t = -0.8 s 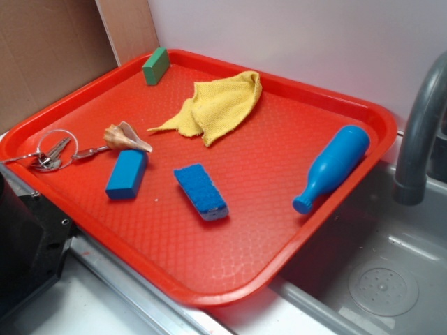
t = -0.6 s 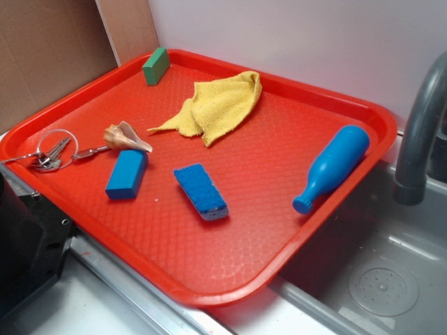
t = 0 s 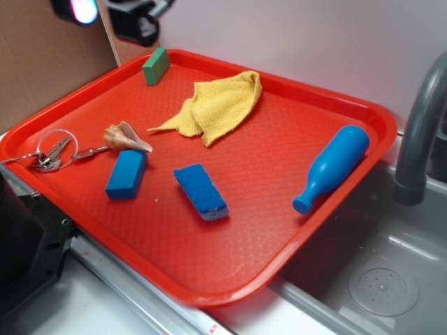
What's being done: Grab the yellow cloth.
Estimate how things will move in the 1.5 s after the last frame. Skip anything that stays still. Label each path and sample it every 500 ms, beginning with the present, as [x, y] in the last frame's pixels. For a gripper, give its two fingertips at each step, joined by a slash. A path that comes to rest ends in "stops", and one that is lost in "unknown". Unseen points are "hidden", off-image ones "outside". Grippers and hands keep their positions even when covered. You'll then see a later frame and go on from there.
yellow cloth: [216, 107] [216, 107] [215, 109] [174, 88]
robot's right gripper: [99, 22]/[148, 35] [214, 64]/[255, 77] [203, 111]/[233, 125] [164, 79]/[179, 84]

